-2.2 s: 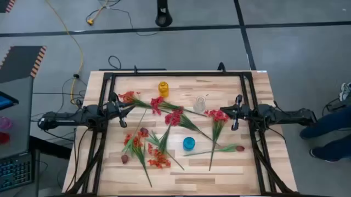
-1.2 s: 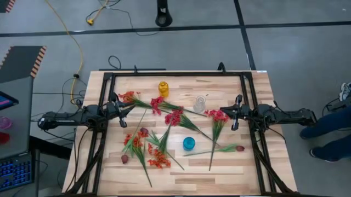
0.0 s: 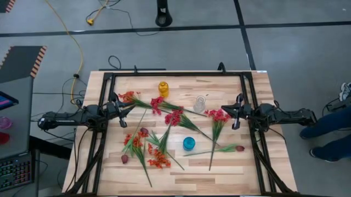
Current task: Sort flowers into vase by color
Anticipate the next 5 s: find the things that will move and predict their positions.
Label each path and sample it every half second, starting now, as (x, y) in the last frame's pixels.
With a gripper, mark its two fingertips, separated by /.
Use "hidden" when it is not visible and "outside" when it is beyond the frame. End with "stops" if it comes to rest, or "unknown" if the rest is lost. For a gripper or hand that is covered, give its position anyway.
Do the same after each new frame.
dark red tulip: (223, 149) (223, 149) (223, 149) (223, 149) (223, 149) (223, 149) (223, 149) (225, 149) (230, 145) (229, 131) (219, 112)
robot's right gripper: (221, 108)/(221, 106) (224, 103)/(224, 101) (228, 103)/(229, 96) (218, 117)/(218, 109) (215, 146)/(215, 138) (221, 154)/(221, 147) (222, 154)/(222, 148) (224, 153)/(224, 151) (233, 147)/(233, 146) (231, 134)/(231, 133) (218, 109)/(217, 108)

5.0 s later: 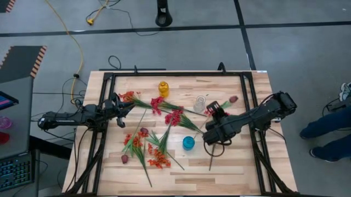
dark red tulip: (219, 112) (214, 99) (201, 94) (190, 94) (188, 95) (187, 96) (187, 96) (187, 96) (186, 96) (185, 96) (184, 91)
robot's left gripper: (134, 104)/(135, 106) (134, 104)/(134, 106) (135, 100)/(135, 104) (151, 101)/(153, 106) (173, 103)/(174, 109) (180, 104)/(181, 109) (180, 105)/(181, 110) (180, 108)/(180, 111) (180, 109)/(180, 109) (180, 108)/(180, 108) (179, 102)/(179, 102)
robot's right gripper: (218, 109)/(217, 108) (212, 96)/(212, 96) (199, 92)/(199, 92) (187, 96)/(186, 96) (186, 97)/(186, 97) (186, 98)/(185, 98) (186, 98)/(185, 98) (186, 98)/(185, 98) (185, 98)/(184, 98) (184, 98)/(181, 96) (183, 101)/(182, 97)

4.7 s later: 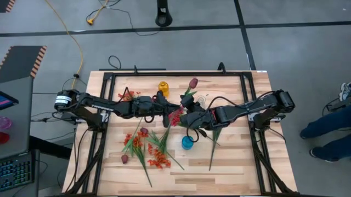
dark red tulip: (184, 97) (183, 88) (177, 67) (169, 55) (171, 56) (171, 56) (173, 58) (175, 60) (177, 64) (177, 67) (173, 75)
robot's left gripper: (180, 107)/(180, 107) (178, 96)/(178, 96) (173, 76)/(173, 76) (167, 65)/(167, 65) (168, 66)/(168, 66) (168, 67)/(168, 67) (170, 69)/(170, 69) (173, 73)/(173, 73) (172, 74)/(172, 74) (171, 75)/(172, 77) (168, 75)/(172, 80)
robot's right gripper: (184, 99)/(181, 96) (183, 103)/(182, 98) (190, 102)/(191, 97) (193, 101)/(194, 96) stops

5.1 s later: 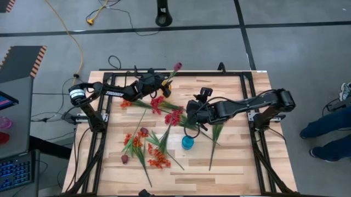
robot's left gripper: (167, 75)/(172, 81) (159, 76)/(163, 83) (148, 81)/(152, 88) (147, 84)/(151, 92) (149, 88)/(152, 95) stops
robot's right gripper: (193, 100)/(195, 95) (211, 101)/(214, 96) (212, 113)/(217, 108) (216, 124)/(223, 118) (216, 130)/(224, 126) (217, 131)/(225, 130) (215, 132)/(223, 132) (211, 134)/(219, 133) (212, 134)/(220, 133) (217, 134)/(218, 134) (221, 130)/(222, 130)

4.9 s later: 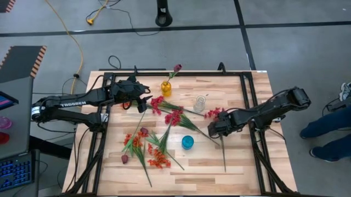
red flower bunch: (220, 127) (221, 104) (222, 80) (214, 75) (207, 70) (201, 73) (201, 73) (200, 74) (199, 76) stops
robot's left gripper: (149, 88)/(152, 96) (149, 88)/(152, 96) (149, 88)/(152, 96) (149, 88)/(152, 96) (149, 88)/(152, 96) (149, 88)/(152, 96) (149, 88)/(152, 96) (149, 88)/(152, 96) (149, 88)/(152, 96) (146, 91)/(150, 98) (145, 106)/(147, 113)
robot's right gripper: (220, 132)/(221, 132) (220, 118)/(221, 117) (218, 92)/(219, 91) (211, 79)/(211, 79) (204, 78)/(205, 77) (200, 82)/(201, 81) (200, 82)/(201, 80) (199, 83)/(202, 80) (199, 89)/(205, 83) (204, 92)/(210, 85) (204, 99)/(209, 92)

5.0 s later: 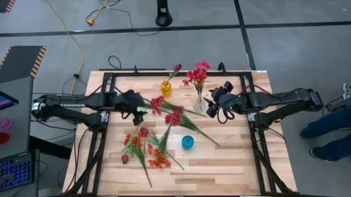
orange flower bunch: (161, 149) (161, 149) (161, 149) (161, 150) (160, 150) (160, 150) (157, 148) (153, 144) (152, 141) (155, 130) (164, 123)
red flower bunch: (184, 123) (184, 123) (184, 123) (184, 123) (184, 123) (184, 123) (185, 124) (191, 129) stops
red flower bunch: (167, 107) (167, 107) (167, 107) (167, 107) (167, 107) (167, 107) (168, 108) (173, 111) stops
orange flower bunch: (138, 150) (138, 150) (138, 150) (138, 150) (138, 150) (138, 150) (137, 150) (131, 149) stops
robot's left gripper: (145, 106)/(147, 113) (153, 117)/(155, 124) (164, 128)/(167, 134) (165, 131)/(169, 137) (163, 132)/(167, 138) (162, 134)/(166, 140) (163, 136)/(164, 139) (164, 137)/(164, 138) (166, 133)/(166, 134) (172, 127)/(172, 127) (174, 130)/(174, 130)
robot's right gripper: (204, 99)/(209, 92) (203, 105)/(208, 97) (203, 107)/(207, 99) (203, 107)/(207, 99) (203, 108)/(207, 100) (203, 108)/(207, 100) (202, 108)/(206, 99) (202, 108)/(206, 99) (201, 113)/(204, 104) (199, 116)/(202, 108) (197, 123)/(200, 117)

